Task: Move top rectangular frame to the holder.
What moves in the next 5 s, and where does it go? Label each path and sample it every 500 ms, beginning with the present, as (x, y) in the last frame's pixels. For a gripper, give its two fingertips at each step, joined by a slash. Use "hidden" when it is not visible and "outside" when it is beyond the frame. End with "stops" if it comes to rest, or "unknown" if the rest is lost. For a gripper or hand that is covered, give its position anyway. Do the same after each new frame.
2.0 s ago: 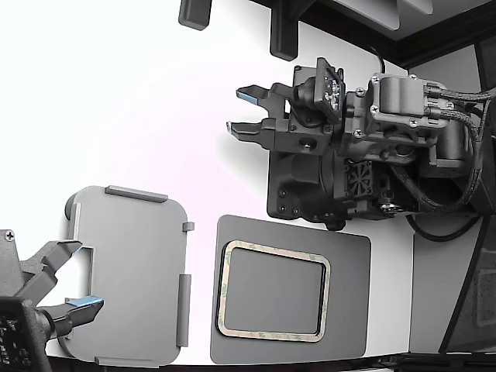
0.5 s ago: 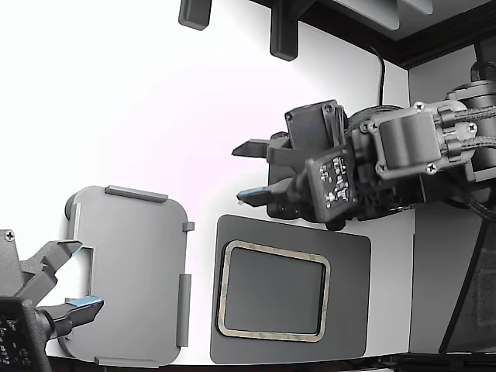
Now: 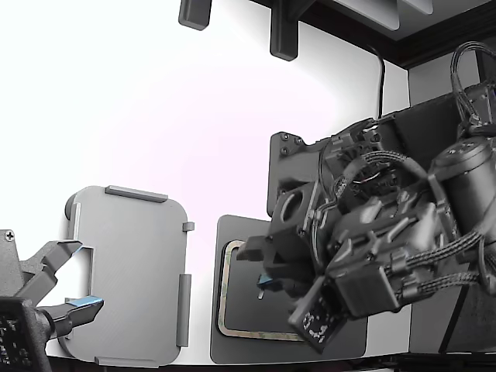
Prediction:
rectangular frame with tan adhesive backing: (274, 291) (274, 291) (274, 291) (274, 291) (274, 291) (274, 291) (274, 291) (274, 291) (274, 291) (279, 294) (294, 303)
right gripper: (258, 284)/(236, 257) (261, 320)/(234, 304) (252, 321)/(225, 309) (244, 319)/(216, 312) (241, 315)/(214, 310) (238, 309)/(216, 306) (234, 305)/(218, 303) (230, 302)/(219, 300) (227, 300)/(221, 298) (229, 299)/(223, 298) (242, 301)/(236, 300)

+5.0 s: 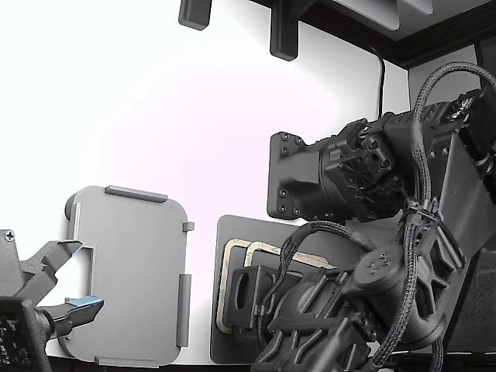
rectangular frame with tan adhesive backing: (295, 304) (286, 328) (240, 331) (174, 305) (143, 288) (134, 281) (133, 279) stops
right gripper: (243, 301)/(237, 300) (235, 292)/(230, 288) (199, 263)/(196, 257) (153, 226)/(153, 219) (126, 211)/(126, 205) (119, 202)/(119, 196) (118, 201)/(118, 195) (117, 202)/(117, 193) (117, 204)/(117, 191) (116, 206)/(116, 188) (118, 193)/(119, 172)

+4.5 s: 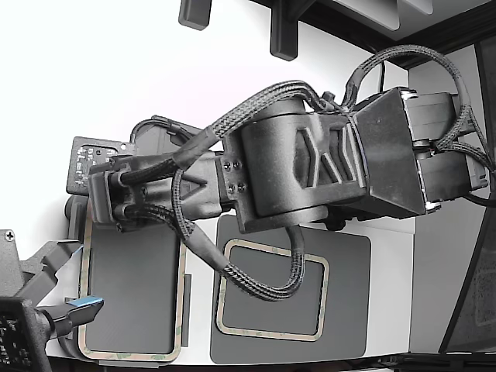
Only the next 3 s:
right gripper: (116, 206)/(116, 188) (118, 193)/(119, 172) (121, 179)/(122, 156) (130, 164)/(131, 143) (166, 141)/(165, 140) (203, 119)/(200, 138) (232, 101)/(227, 136)

